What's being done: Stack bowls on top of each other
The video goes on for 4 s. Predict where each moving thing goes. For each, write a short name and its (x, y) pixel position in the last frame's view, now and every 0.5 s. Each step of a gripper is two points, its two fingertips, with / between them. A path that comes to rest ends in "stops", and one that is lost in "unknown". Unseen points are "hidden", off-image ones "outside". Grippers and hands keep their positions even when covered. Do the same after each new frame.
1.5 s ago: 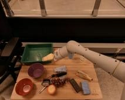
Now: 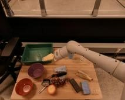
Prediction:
purple bowl: (36, 71) (36, 71) (36, 71) (36, 71) (36, 71) (36, 70) (33, 70) (25, 72) (20, 77)
robot's right gripper: (45, 60)/(55, 59) (45, 60)/(55, 59) (43, 60)/(53, 60) (40, 65)/(50, 64) (38, 67)/(48, 66) (41, 68)/(45, 68) (42, 65)/(42, 64) (34, 65)/(35, 65) (27, 73)/(33, 71)

